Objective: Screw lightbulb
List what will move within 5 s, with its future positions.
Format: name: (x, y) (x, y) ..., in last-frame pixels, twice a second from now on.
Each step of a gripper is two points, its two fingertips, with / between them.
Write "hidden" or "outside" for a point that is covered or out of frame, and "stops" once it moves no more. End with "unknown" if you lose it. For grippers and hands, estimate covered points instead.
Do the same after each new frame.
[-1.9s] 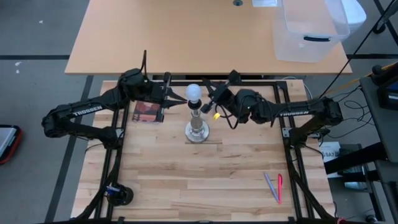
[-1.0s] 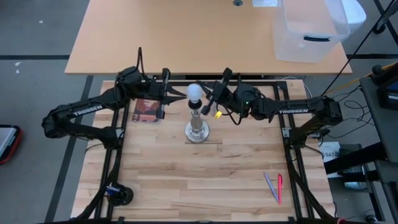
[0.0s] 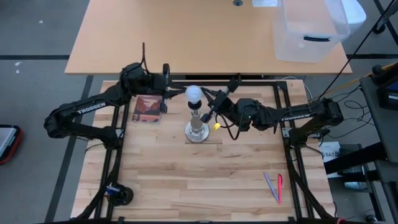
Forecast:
robot's left gripper: (188, 90)/(188, 91) (181, 101)/(181, 103) (189, 98)/(189, 100) (190, 96)/(190, 97) (189, 93)/(189, 94) (189, 89)/(189, 91) (183, 89)/(183, 91) (185, 99)/(184, 100) (185, 94)/(185, 96) (185, 89)/(185, 90) (179, 95)/(178, 96)
robot's right gripper: (202, 87)/(202, 87) (201, 80)/(201, 80) (199, 78)/(199, 78) (199, 80)/(199, 80) (200, 84)/(200, 84) (198, 91)/(198, 91) (202, 87)/(202, 87) (201, 79)/(201, 79) (198, 80)/(198, 80) (197, 85)/(197, 85) (200, 84)/(200, 84)

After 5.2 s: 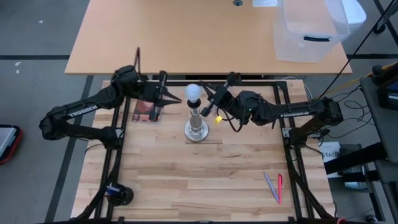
robot's left gripper: (181, 101)/(181, 103) (187, 97)/(187, 99) (187, 94)/(187, 95) (188, 91)/(188, 92) (186, 86)/(186, 88) (183, 94)/(183, 95) (184, 96)/(184, 98) (186, 94)/(185, 95) (187, 86)/(187, 87) (184, 86)/(184, 88) (184, 96)/(184, 98)
robot's right gripper: (200, 80)/(200, 80) (199, 79)/(199, 79) (198, 81)/(198, 81) (198, 86)/(198, 86) (198, 93)/(198, 93) (201, 81)/(201, 81) (197, 78)/(197, 78) (196, 84)/(196, 84) (196, 92)/(196, 92) (202, 89)/(202, 89) (202, 74)/(202, 74)

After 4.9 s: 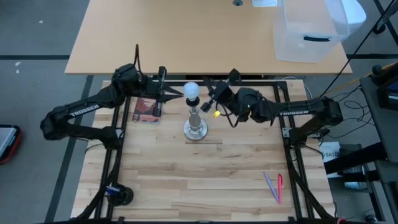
robot's left gripper: (183, 94)/(183, 96) (186, 95)/(186, 97) (185, 92)/(185, 93) (188, 86)/(188, 88) (181, 84)/(181, 86) (182, 97)/(182, 98) (187, 95)/(186, 96) (186, 91)/(186, 93) (187, 89)/(187, 91) (187, 83)/(187, 84) (179, 85)/(179, 87)
robot's right gripper: (203, 76)/(203, 76) (197, 77)/(197, 77) (197, 81)/(197, 81) (196, 86)/(196, 86) (201, 86)/(201, 86) (200, 76)/(200, 76) (196, 79)/(196, 79) (197, 82)/(197, 82) (197, 84)/(197, 84) (194, 94)/(194, 94) (197, 97)/(197, 97)

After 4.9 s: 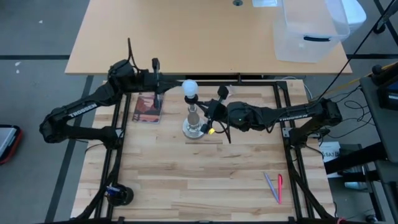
robot's left gripper: (180, 82)/(180, 84) (180, 96)/(180, 98) (186, 97)/(186, 98) (185, 93)/(185, 95) (184, 89)/(184, 91) (178, 91)/(178, 93) (181, 96)/(180, 97) (183, 92)/(183, 93) (185, 90)/(185, 92) (185, 86)/(185, 87) (178, 90)/(177, 92)
robot's right gripper: (195, 101)/(195, 101) (199, 81)/(199, 81) (196, 80)/(196, 80) (196, 84)/(196, 84) (196, 95)/(196, 95) (202, 86)/(202, 86) (197, 76)/(197, 76) (194, 78)/(194, 78) (195, 84)/(195, 84) (194, 95)/(194, 95) (199, 86)/(199, 86)

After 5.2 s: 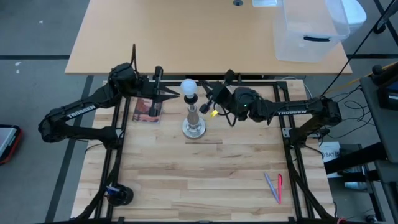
robot's left gripper: (179, 95)/(179, 96) (184, 96)/(183, 97) (182, 91)/(182, 93) (184, 86)/(184, 87) (180, 85)/(180, 87) (181, 96)/(180, 97) (186, 95)/(185, 96) (185, 91)/(184, 93) (185, 89)/(184, 91) (183, 83)/(183, 84) (179, 93)/(179, 94)
robot's right gripper: (200, 78)/(200, 78) (194, 77)/(194, 77) (194, 82)/(194, 82) (193, 93)/(193, 93) (199, 89)/(199, 89) (199, 72)/(199, 72) (193, 77)/(193, 77) (195, 81)/(195, 81) (195, 87)/(195, 87) (194, 94)/(194, 94) (200, 80)/(200, 80)

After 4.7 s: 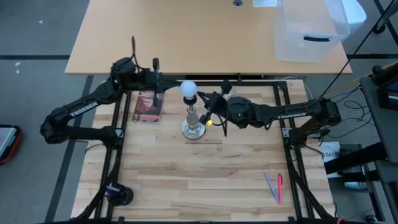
robot's left gripper: (179, 83)/(179, 85) (183, 95)/(182, 96) (183, 93)/(183, 94) (187, 87)/(187, 89) (183, 80)/(183, 81) (180, 91)/(180, 93) (182, 97)/(182, 99) (184, 93)/(184, 94) (183, 88)/(183, 90) (182, 82)/(182, 84) (181, 81)/(181, 82)
robot's right gripper: (197, 92)/(197, 92) (196, 78)/(196, 78) (193, 78)/(193, 78) (192, 87)/(192, 87) (197, 89)/(197, 89) (197, 76)/(197, 76) (194, 76)/(194, 76) (193, 79)/(193, 79) (193, 81)/(193, 81) (190, 90)/(190, 90) (190, 99)/(190, 99)

